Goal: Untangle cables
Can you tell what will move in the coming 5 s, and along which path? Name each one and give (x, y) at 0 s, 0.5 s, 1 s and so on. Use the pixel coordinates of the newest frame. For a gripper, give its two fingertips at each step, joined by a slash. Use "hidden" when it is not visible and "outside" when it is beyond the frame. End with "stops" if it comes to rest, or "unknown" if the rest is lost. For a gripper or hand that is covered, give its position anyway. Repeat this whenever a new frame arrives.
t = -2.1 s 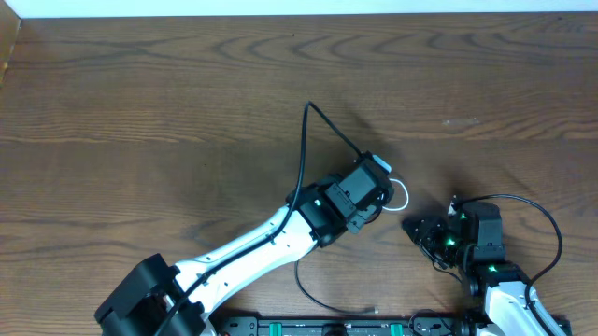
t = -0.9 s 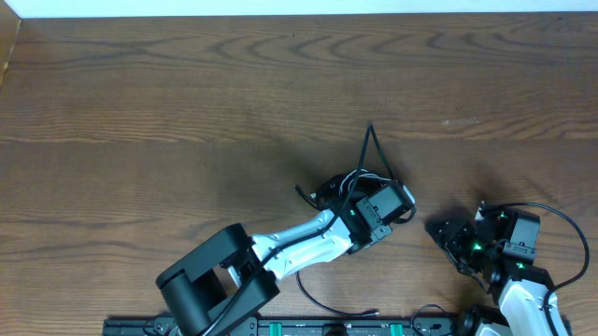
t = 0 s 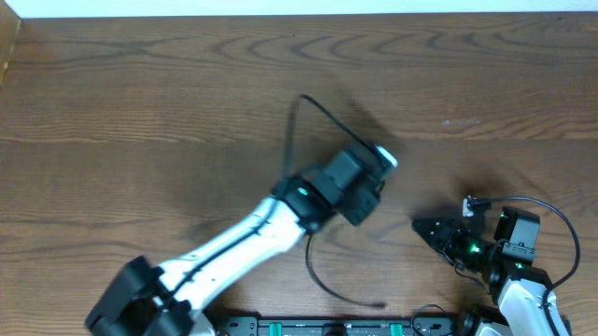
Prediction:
black cable: (339, 225) (341, 219) (341, 222) (340, 224) (328, 213) (313, 199) (301, 188) (299, 189) (330, 217) (331, 219) (333, 221)
white cable: hidden (371, 192) (372, 197) (372, 201) (362, 190) (349, 176) (337, 164) (323, 157) (365, 181) stops
left gripper: (365, 190)/(371, 196) (361, 193)/(357, 198) (362, 197)/(358, 201) (363, 200)/(359, 205) (346, 181)/(344, 186) (325, 157)/(324, 162) (309, 140)/(308, 146) (315, 154)/(313, 160) (351, 176)/(349, 182) (349, 175)/(347, 182) (346, 174)/(344, 181)
right gripper: (413, 221)/(412, 226) (410, 196)/(409, 201) (382, 187)/(380, 191) (387, 195)/(386, 202) (393, 202)/(392, 208) (398, 207)/(397, 213) (398, 207)/(397, 212) (377, 185)/(376, 190) (363, 190)/(362, 196) (372, 188)/(371, 193) (383, 184)/(382, 190)

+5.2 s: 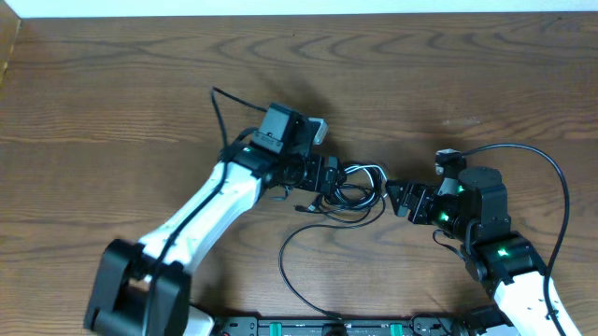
white cable: (361, 182) (359, 182) (358, 182) (357, 182) (356, 181) (361, 183) (368, 185) (373, 187) (375, 188) (373, 188) (371, 182)
left gripper: (345, 174)/(343, 181) (340, 173)/(338, 183) (334, 174)/(331, 186) (326, 176)/(321, 189) (323, 180)/(317, 193) (335, 181)/(331, 191) (342, 177)/(341, 184) (339, 173)/(336, 183) (341, 178)/(340, 189) (352, 184)/(355, 194) (353, 182)/(356, 192)
right gripper: (387, 183)/(386, 189) (383, 181)/(382, 187) (382, 179)/(380, 185) (384, 177)/(382, 183) (379, 181)/(378, 187) (373, 173)/(372, 178) (378, 180)/(377, 186) (390, 198)/(389, 204) (397, 200)/(395, 207) (394, 193)/(391, 203) (393, 195)/(391, 203)

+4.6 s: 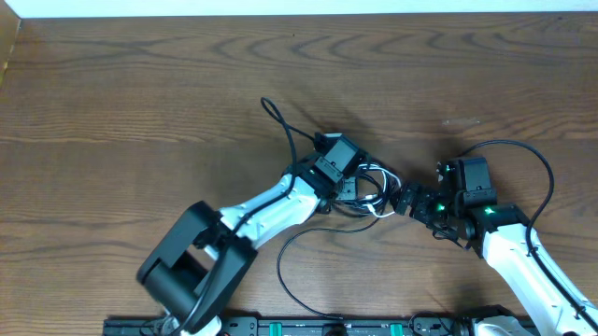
black cable: (338, 222) (340, 218) (336, 220) (326, 239) (334, 237) (337, 235) (354, 236) (347, 219) (337, 199) (335, 195) (331, 196)
white cable: (373, 188) (371, 181) (373, 186) (358, 212) (369, 215) (373, 216) (388, 220) (380, 199) (368, 181) (365, 180) (361, 180)
left gripper: (351, 184)/(354, 194) (353, 182)/(356, 191) (355, 177)/(353, 184) (347, 193)/(344, 199) (349, 193)/(344, 201) (344, 184)/(337, 194) (311, 151)/(308, 158) (310, 146)/(309, 151) (324, 154)/(326, 161) (319, 142)/(333, 163) (326, 140)/(334, 167)
right gripper: (393, 193)/(391, 203) (392, 195)/(391, 203) (394, 194)/(392, 203) (373, 183)/(373, 188) (376, 188)/(376, 194) (381, 203)/(381, 208) (402, 209)/(402, 215) (397, 194)/(396, 200) (382, 181)/(381, 187) (375, 180)/(375, 186) (370, 179)/(370, 184)

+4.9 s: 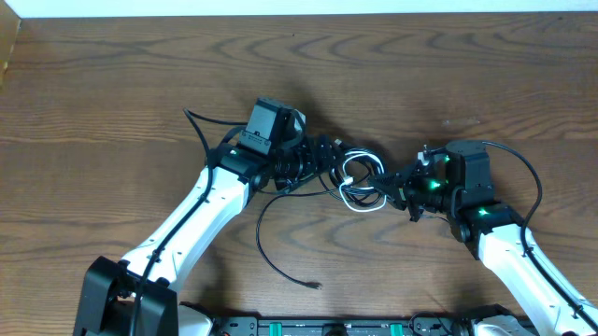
black cable: (332, 195) (328, 200) (330, 198) (314, 200) (305, 204) (300, 211) (300, 211) (300, 211) (302, 210) (307, 206) (313, 202)
white cable: (362, 179) (360, 184) (361, 182) (342, 172) (331, 172) (322, 183) (322, 183) (322, 183) (325, 182) (331, 179) (338, 176)
left gripper: (327, 137)/(335, 166) (321, 152)/(330, 169) (328, 146)/(335, 157) (330, 144)/(332, 152) (329, 149)/(329, 156) (318, 161)/(317, 169) (309, 165)/(307, 172) (308, 168)/(307, 176) (309, 170)/(309, 178) (312, 170)/(312, 178) (316, 170)/(316, 177)
right gripper: (370, 178)/(370, 184) (368, 180)/(368, 186) (368, 181)/(368, 187) (376, 190)/(376, 196) (381, 193)/(381, 199) (383, 194)/(383, 199) (385, 196)/(385, 202) (386, 197)/(386, 203) (385, 197)/(385, 203) (382, 196)/(382, 202) (380, 195)/(380, 201)

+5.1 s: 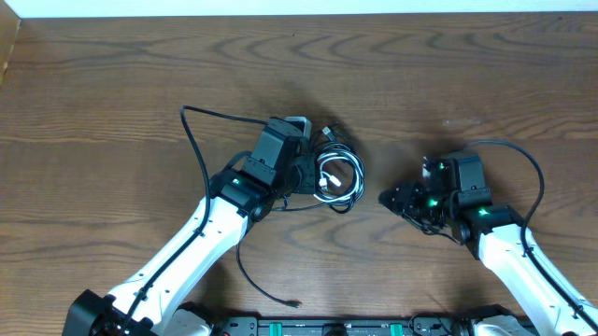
black cable: (314, 202) (310, 202) (318, 206) (326, 204) (330, 196) (330, 196) (330, 196) (330, 197) (332, 199) (336, 201) (339, 202)
white cable: (339, 175) (336, 177) (345, 180) (353, 179) (354, 174) (353, 175) (353, 175) (354, 171) (350, 170) (342, 171) (336, 172)
left gripper: (317, 170)/(317, 177) (317, 172)/(317, 178) (327, 172)/(327, 179) (335, 172)/(334, 180) (336, 173)/(335, 181) (336, 171)/(335, 179) (332, 168)/(331, 175) (332, 155)/(333, 161) (317, 146)/(318, 151) (291, 139)/(291, 145) (270, 134)/(270, 140)
right gripper: (379, 195)/(379, 201) (361, 187)/(361, 192) (362, 187)/(362, 193) (365, 184)/(365, 189) (365, 174)/(365, 180) (364, 174)/(364, 179) (364, 174)/(364, 179) (364, 176)/(364, 181) (367, 179)/(367, 185) (370, 183)/(370, 189) (374, 188)/(374, 194)

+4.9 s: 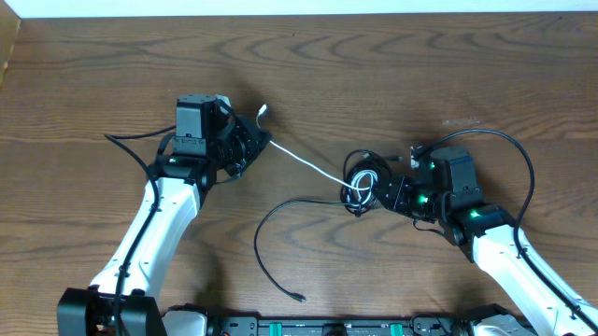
black cable: (339, 203) (338, 201) (337, 201) (336, 201) (335, 201) (331, 200) (325, 196) (320, 191) (326, 196) (331, 201) (335, 205)
white cable: (336, 172) (333, 172) (336, 177) (340, 184) (343, 189) (341, 187) (337, 177) (334, 166) (341, 179) (349, 193) (355, 198)
left gripper: (270, 134)/(270, 140) (271, 134)/(271, 140) (280, 148)/(280, 154) (292, 164)/(290, 170) (301, 178)/(299, 185) (301, 182)/(298, 190) (302, 180)/(301, 188) (304, 178)/(303, 186) (316, 173)/(314, 185) (328, 167)/(325, 184) (324, 165)/(322, 186)
right gripper: (373, 187)/(373, 192) (380, 193)/(380, 199) (380, 191)/(379, 199) (378, 188)/(377, 196) (375, 185)/(374, 194) (366, 182)/(365, 189) (357, 170)/(356, 177) (347, 158)/(346, 163) (361, 170)/(361, 177) (376, 183)/(376, 190) (388, 192)/(388, 200)

